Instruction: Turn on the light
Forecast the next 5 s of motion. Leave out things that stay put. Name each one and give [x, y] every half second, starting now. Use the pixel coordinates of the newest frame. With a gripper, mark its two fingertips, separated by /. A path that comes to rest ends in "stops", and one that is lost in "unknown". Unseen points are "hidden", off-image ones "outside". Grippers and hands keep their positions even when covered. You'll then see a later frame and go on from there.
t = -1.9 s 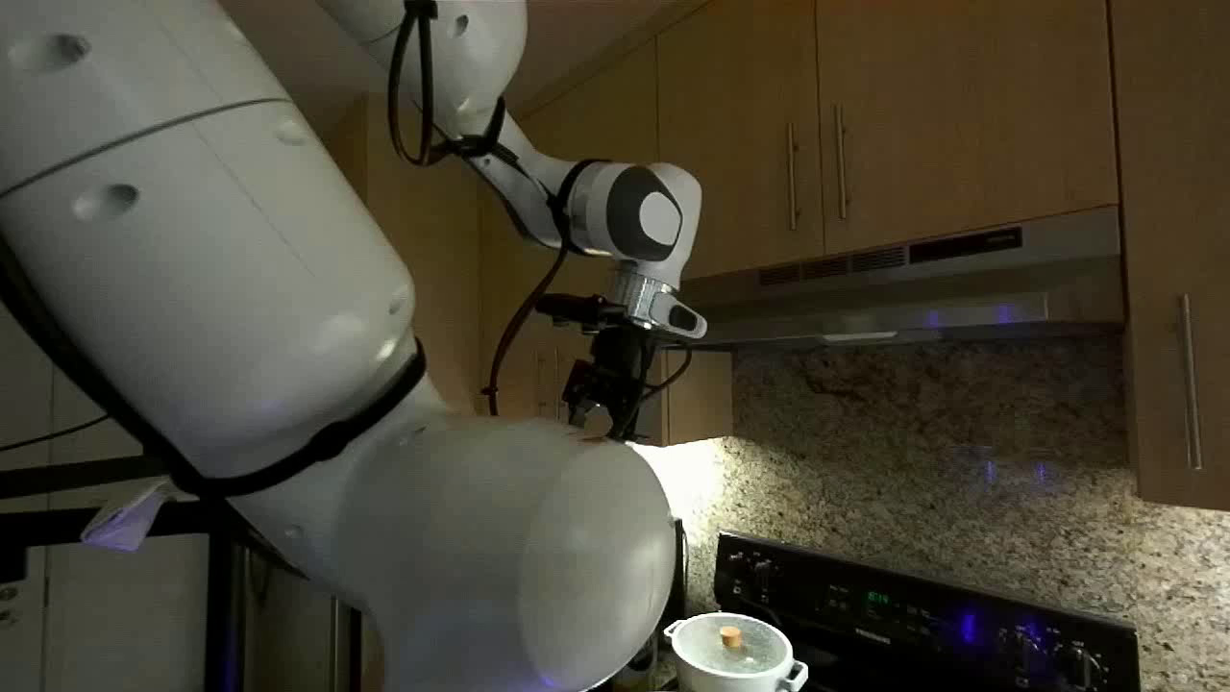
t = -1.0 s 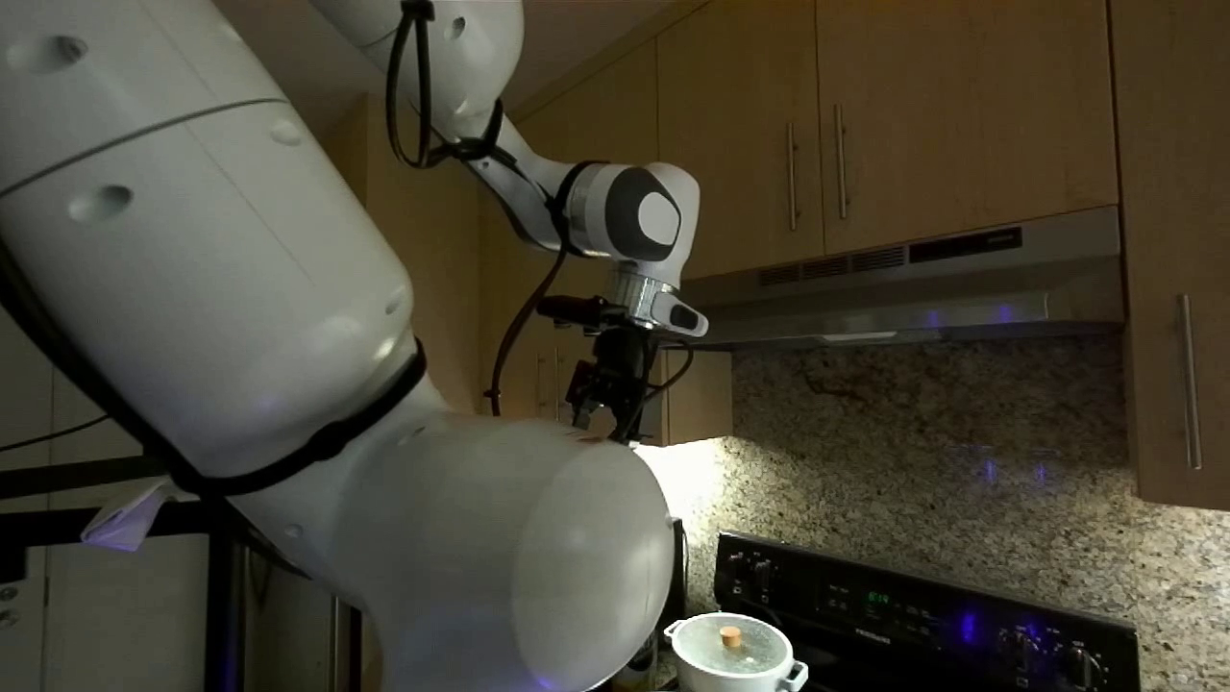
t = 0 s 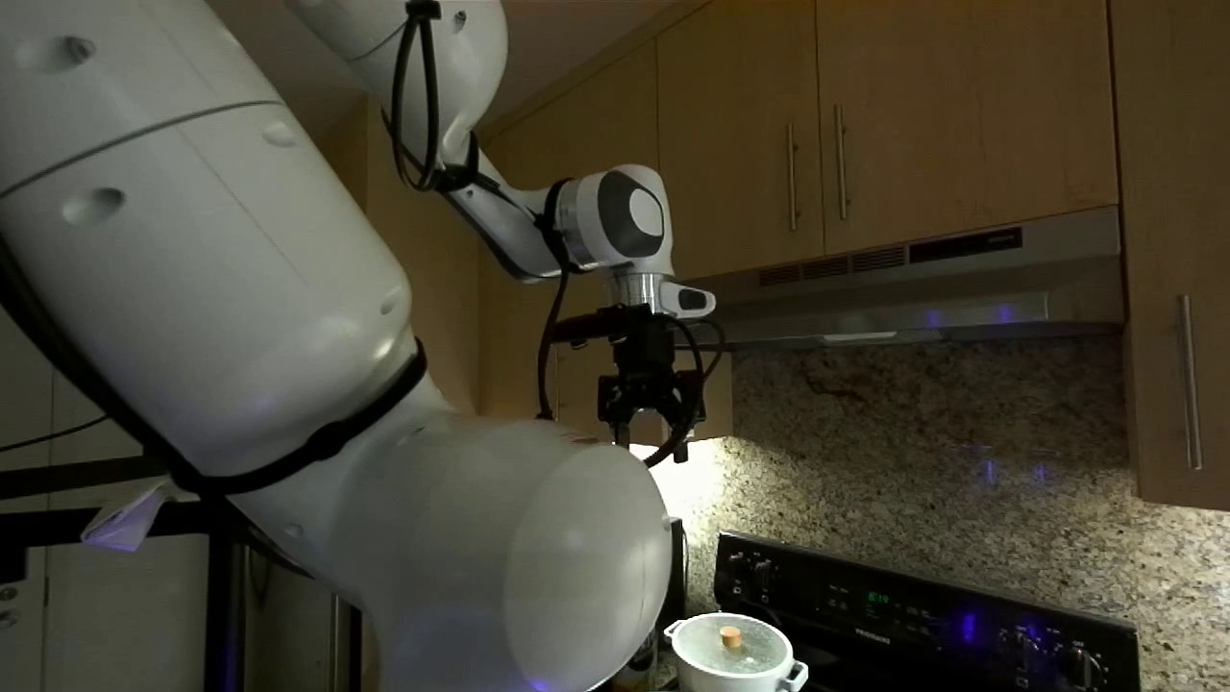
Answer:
gripper: [680, 461]/[627, 457] [715, 454]/[659, 458] [730, 447]/[677, 451] [724, 301]/[674, 316] [722, 286]/[673, 303] [741, 288]/[692, 303] [799, 259]/[745, 274] [839, 222]/[778, 237] [839, 226]/[778, 240] [870, 240]/[809, 253] [908, 227]/[846, 238]

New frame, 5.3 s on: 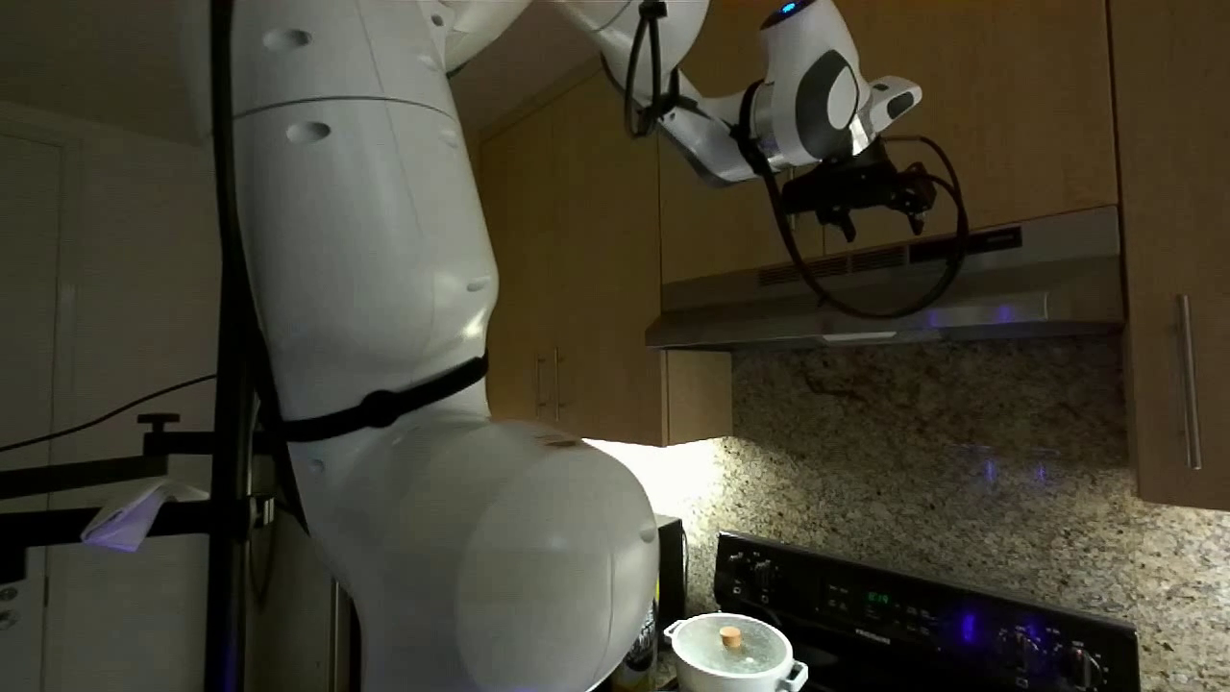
gripper: [918, 231]/[857, 238] [918, 253]/[859, 254] [921, 253]/[862, 254] [946, 238]/[883, 240] [948, 249]/[885, 250] [948, 244]/[886, 243] [971, 243]/[908, 244] [973, 246]/[910, 246] [947, 254]/[886, 253] [943, 255]/[883, 254] [941, 237]/[881, 238]

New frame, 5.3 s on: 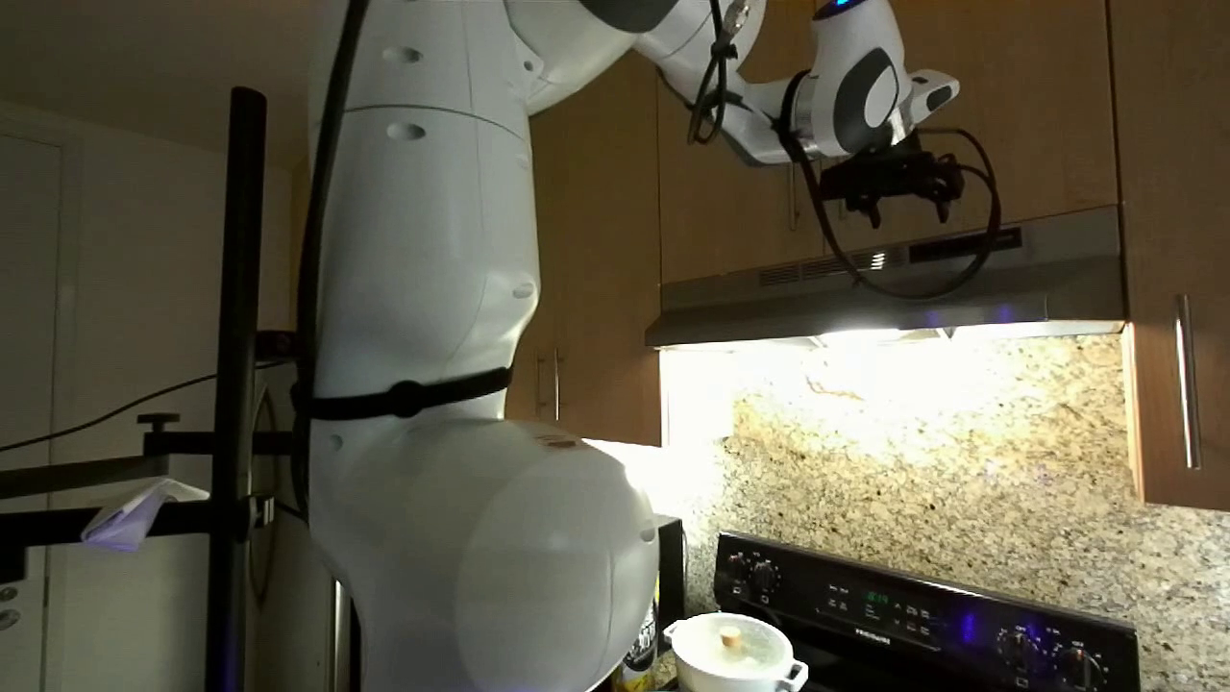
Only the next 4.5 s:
gripper: [943, 218]/[882, 224] [937, 223]/[877, 230] [917, 245]/[860, 254] [928, 256]/[864, 268] [936, 280]/[865, 290] [913, 307]/[845, 315] [842, 392]/[780, 394] [805, 453]/[745, 447] stops

